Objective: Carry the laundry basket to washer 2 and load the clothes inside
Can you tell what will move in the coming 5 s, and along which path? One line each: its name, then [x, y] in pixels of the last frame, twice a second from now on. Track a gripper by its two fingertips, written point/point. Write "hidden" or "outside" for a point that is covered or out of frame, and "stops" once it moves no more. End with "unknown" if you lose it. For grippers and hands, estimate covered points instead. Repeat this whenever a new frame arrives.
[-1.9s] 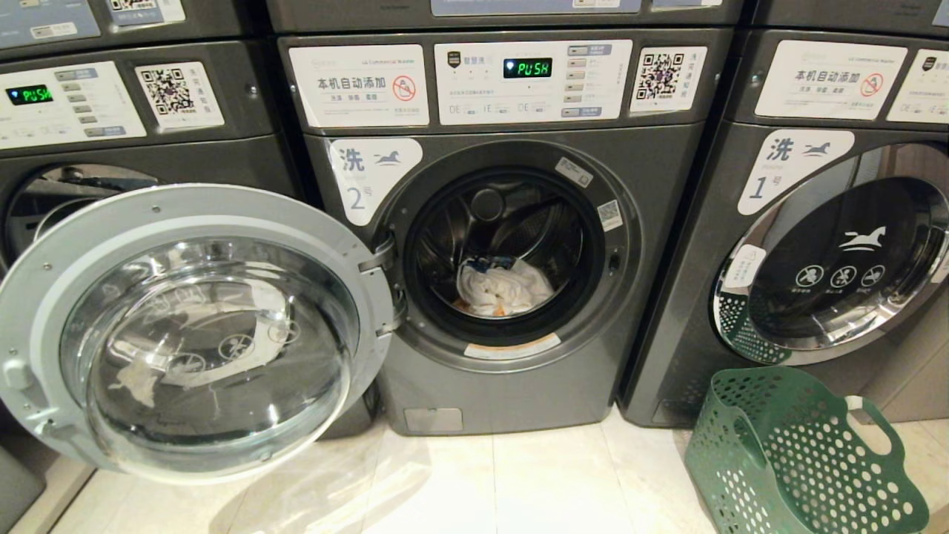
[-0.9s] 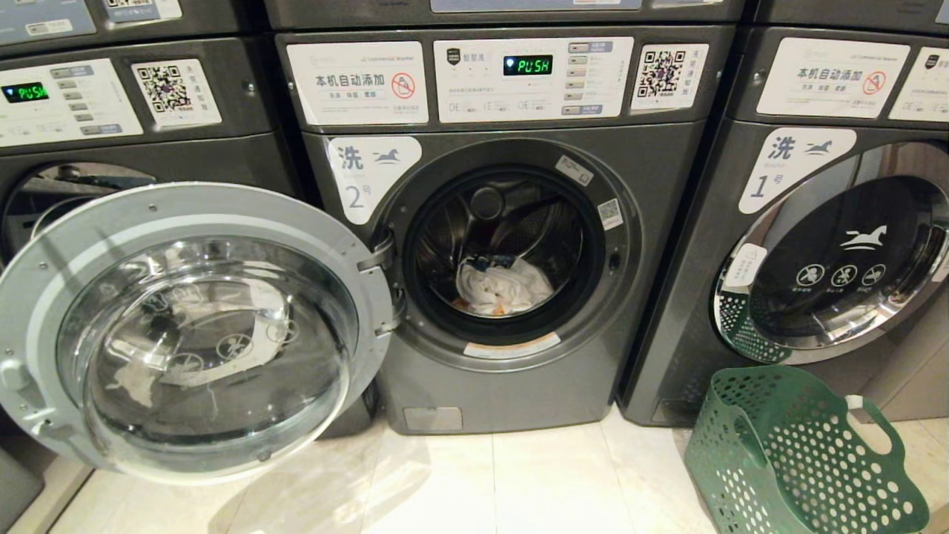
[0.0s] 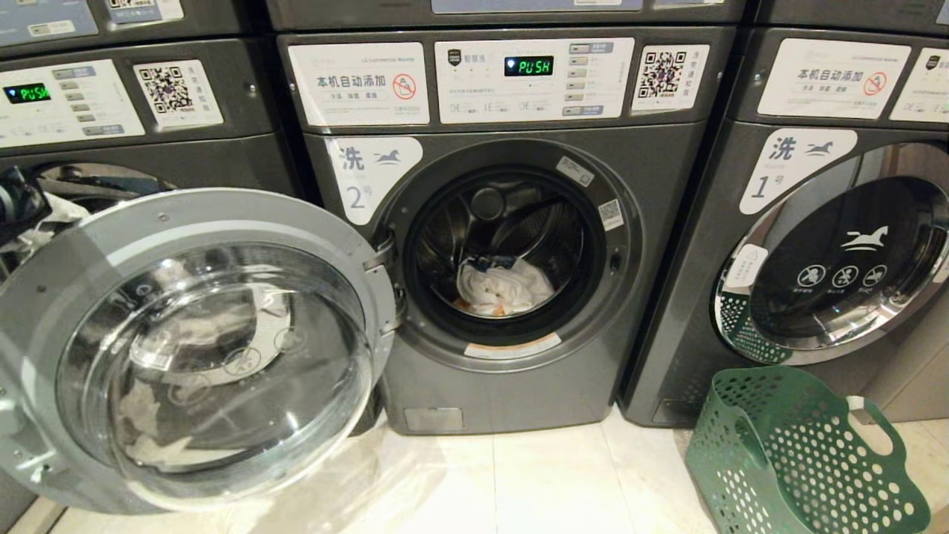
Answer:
round glass washer door: [181, 350] [300, 333] [418, 316] [513, 294] [513, 268] [514, 266] [516, 275] [517, 281] [516, 273] [513, 265] [510, 260]
robot's left gripper: [93, 260]/[126, 243] [130, 304]/[165, 279] [242, 337]/[277, 328] [422, 250]/[456, 260] [431, 232]/[471, 240] [241, 200]/[294, 203] outside/[57, 272] outside/[40, 294] outside outside outside
robot's right gripper: outside outside outside outside outside [774, 323]/[776, 322] [662, 312]/[664, 311] [648, 322]/[650, 322] [649, 295]/[650, 295] [652, 277]/[653, 277] [644, 269]/[646, 268]

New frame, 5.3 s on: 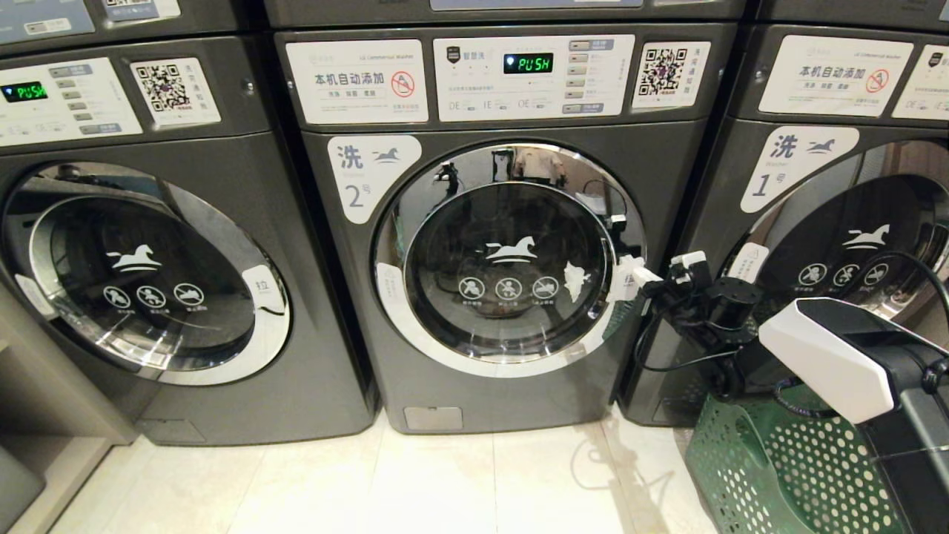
robot's right gripper: [637, 268]/[638, 267] [627, 263]/[629, 263] [622, 265]/[624, 264] [620, 270]/[622, 270] [621, 268]/[622, 267] [620, 263]/[622, 263] [605, 279]/[606, 279] [605, 278]/[607, 278] [617, 302]/[618, 301] [692, 398]/[694, 397] [834, 398]/[837, 398]

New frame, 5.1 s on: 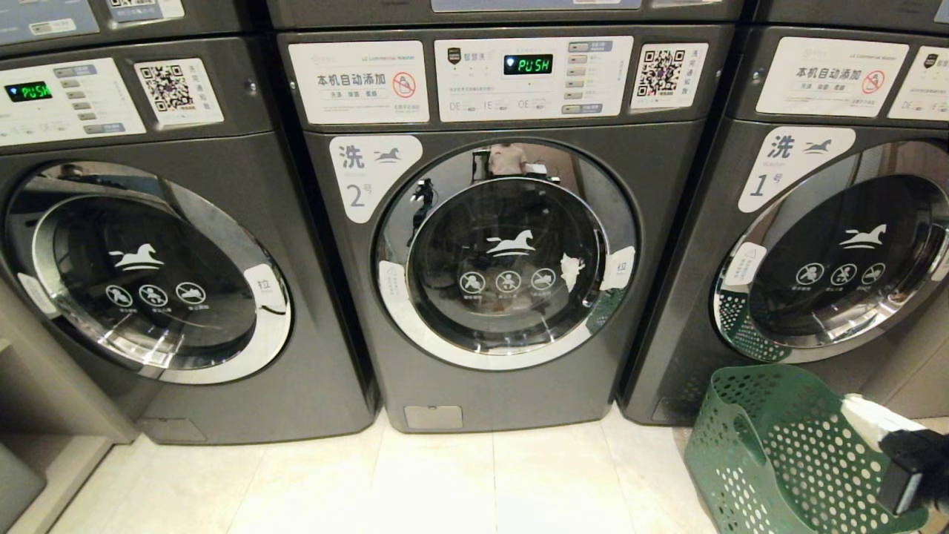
round glass washer door: [507, 257] [507, 257] [507, 257] [507, 257] [507, 266] [508, 294] [510, 321] stops
robot's right gripper: [850, 404]/[853, 403] outside outside outside outside outside outside outside [761, 115]/[764, 114] [672, 99]/[675, 97] [654, 94]/[656, 93]

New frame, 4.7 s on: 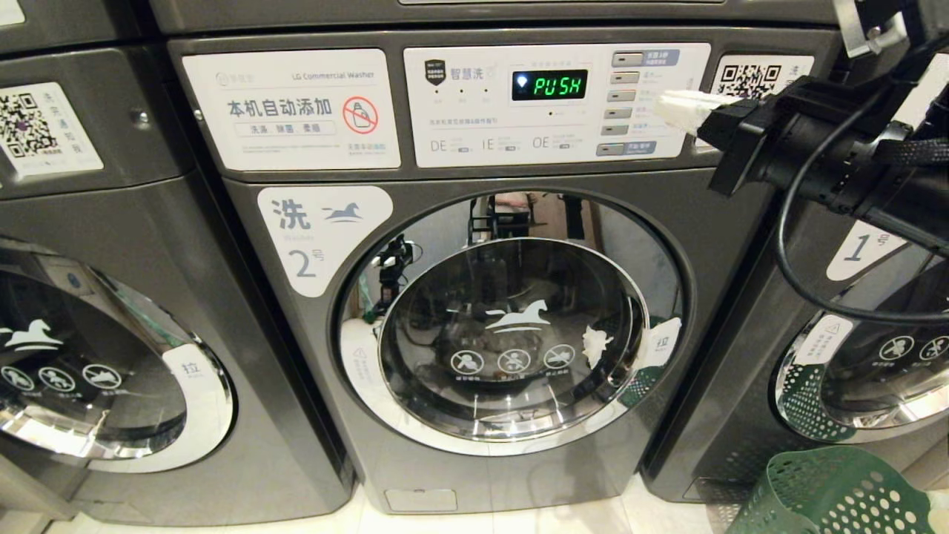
robot's right gripper: [659, 103]/[661, 102] [647, 104]/[650, 103] [637, 105]/[640, 103] [625, 112]/[628, 111] [621, 111]/[623, 110] [619, 103]/[622, 102] [621, 116]/[623, 115] [632, 147]/[634, 146] [630, 150]/[633, 149] [623, 154]/[625, 152] [620, 145]/[622, 144]

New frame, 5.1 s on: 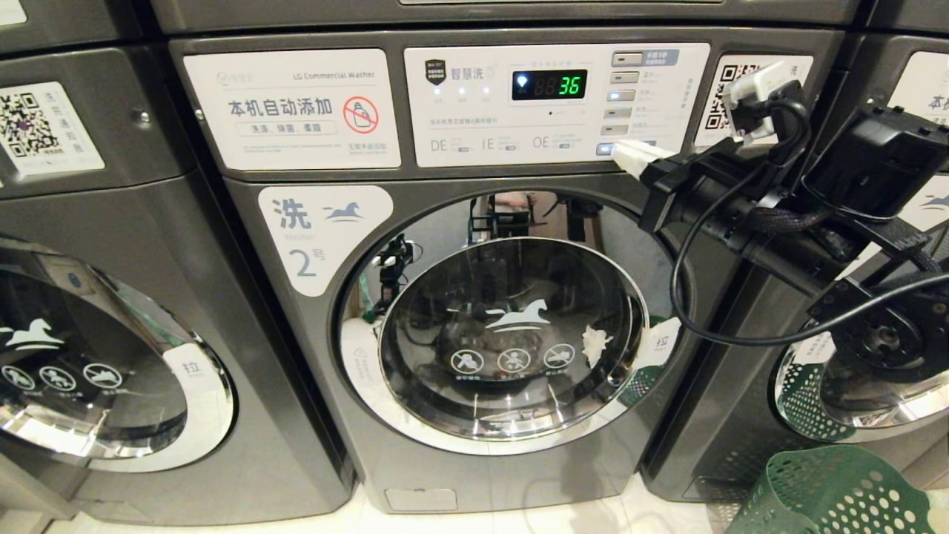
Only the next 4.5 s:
robot's right gripper: [618, 148]/[620, 147] [614, 141]/[617, 140] [615, 143]/[618, 142] [623, 147]/[625, 146] [625, 142]/[627, 141] [676, 223]/[679, 222] [879, 430]/[883, 428] outside outside outside

